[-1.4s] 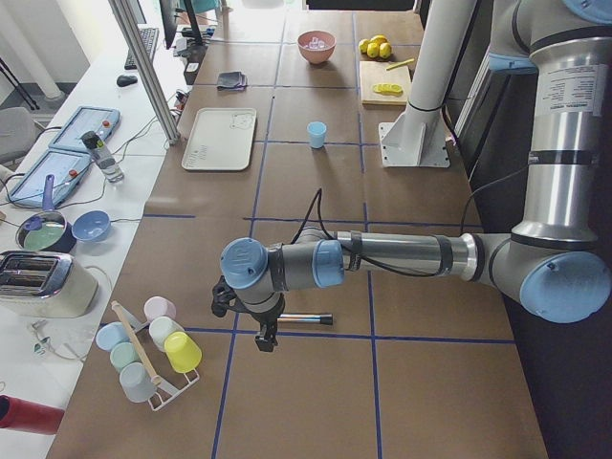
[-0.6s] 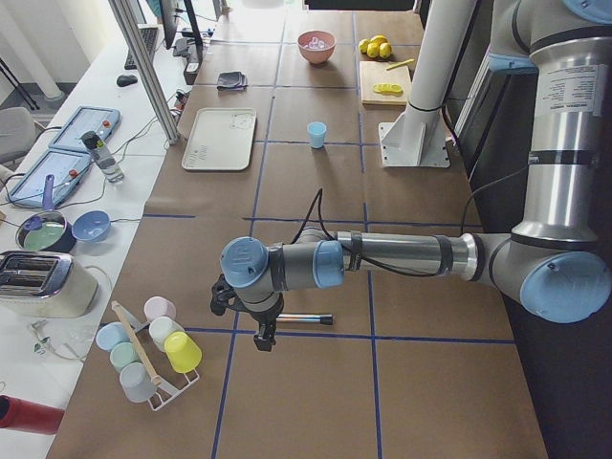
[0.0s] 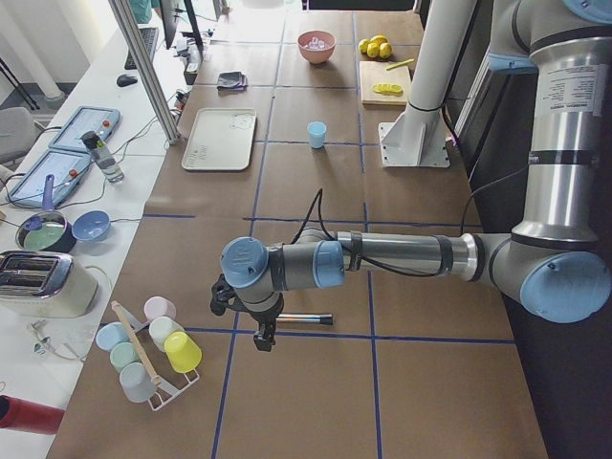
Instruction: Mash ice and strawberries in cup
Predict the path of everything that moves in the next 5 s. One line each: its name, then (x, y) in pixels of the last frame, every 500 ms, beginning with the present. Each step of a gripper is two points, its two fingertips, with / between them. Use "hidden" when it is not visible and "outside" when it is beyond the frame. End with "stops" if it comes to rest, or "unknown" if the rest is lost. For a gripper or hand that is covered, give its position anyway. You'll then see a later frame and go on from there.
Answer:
robot's right gripper: (304, 9)/(303, 1) (302, 15)/(299, 6) (312, 18)/(304, 9) (316, 26)/(307, 20) (317, 33)/(309, 28) (313, 36)/(306, 32) (314, 37)/(307, 33) (316, 38)/(308, 34) stops

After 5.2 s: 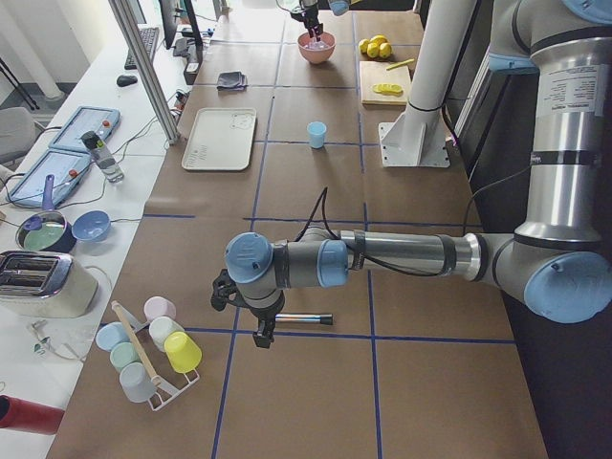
clear ice cube: (316, 40) (316, 40) (316, 40) (316, 30) (310, 21) (301, 27) (298, 52) (309, 83) (318, 112) (319, 118) (319, 123)
robot's right gripper: (318, 41)/(312, 37) (318, 41)/(312, 38) (317, 40)/(314, 39) (318, 32)/(315, 30) (314, 19)/(311, 17) (298, 25)/(296, 23) (298, 59)/(296, 56) (313, 94)/(312, 91) (317, 113)/(316, 110) (319, 120)/(318, 117) (319, 124)/(318, 120)

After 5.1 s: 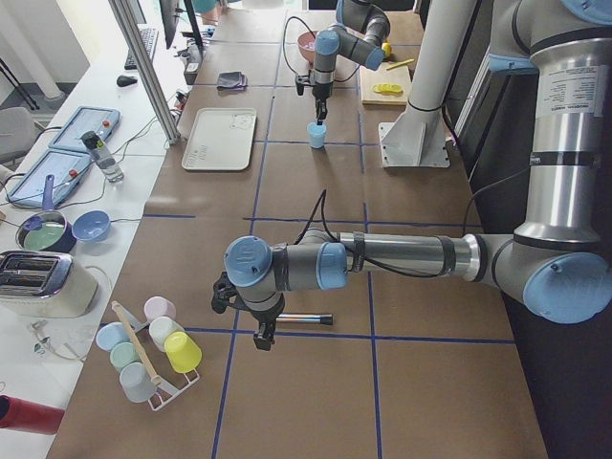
robot's right gripper: (319, 124)/(318, 120) (319, 125)/(318, 118) (309, 109)/(307, 97) (304, 71)/(300, 60) (307, 45)/(303, 34) (318, 40)/(312, 31) (320, 40)/(315, 32) (323, 41)/(317, 34) (326, 46)/(320, 39) stops

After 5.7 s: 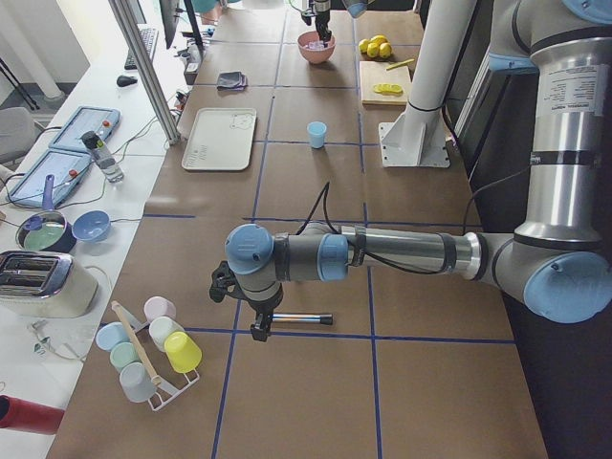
clear ice cube: (323, 45) (323, 43) (317, 44) (311, 45) (309, 61) (311, 89) (312, 107) hidden hidden hidden hidden
robot's right gripper: (325, 46)/(321, 42) (323, 42)/(321, 40) (321, 31)/(320, 29) (310, 40)/(308, 38) (308, 74)/(306, 72) (310, 104)/(309, 101) (315, 118)/(315, 115) (318, 122)/(317, 119) (319, 123)/(317, 118) (315, 116)/(311, 102) (305, 75)/(302, 63)

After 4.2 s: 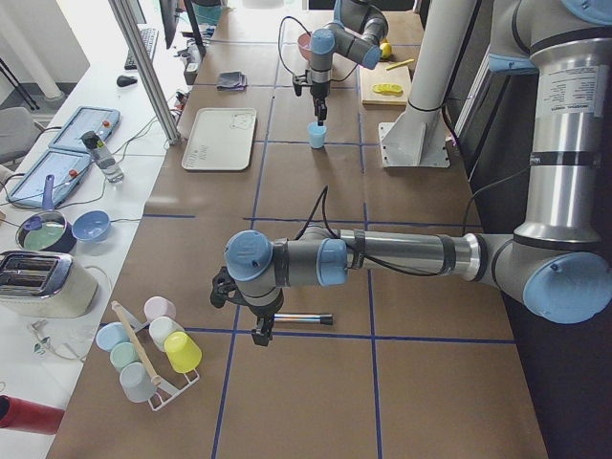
robot's right gripper: (320, 124)/(316, 113) (309, 96)/(305, 83) (302, 57)/(299, 47) (309, 39)/(306, 30) (312, 37)/(312, 27) (309, 40)/(309, 31) (309, 43)/(309, 34) (311, 46)/(311, 39) stops

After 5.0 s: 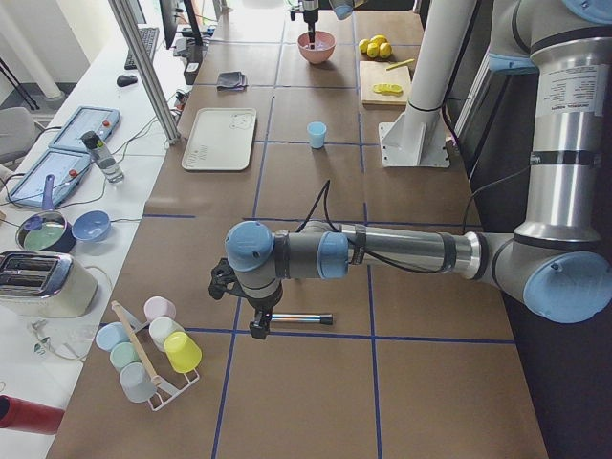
clear ice cube: (313, 45) (309, 41) (306, 38) (303, 40) (300, 75) (305, 92) (311, 108) (316, 125) hidden hidden hidden
robot's left gripper: (266, 331)/(276, 296) (266, 331)/(277, 296) (266, 331)/(277, 297) (267, 333)/(277, 299) (267, 334)/(278, 300) (268, 335)/(278, 301) (268, 336)/(278, 301) (268, 336)/(278, 301) (268, 337)/(278, 302) (258, 328)/(271, 294) (262, 298)/(271, 267)
robot's right gripper: (312, 48)/(312, 42) (312, 47)/(312, 44) (308, 38)/(308, 36) (298, 43)/(297, 41) (300, 76)/(299, 73) (313, 104)/(312, 100) (316, 118)/(316, 115) (316, 126)/(315, 123) (316, 128)/(315, 121) (314, 124)/(312, 110) (304, 93)/(301, 79)

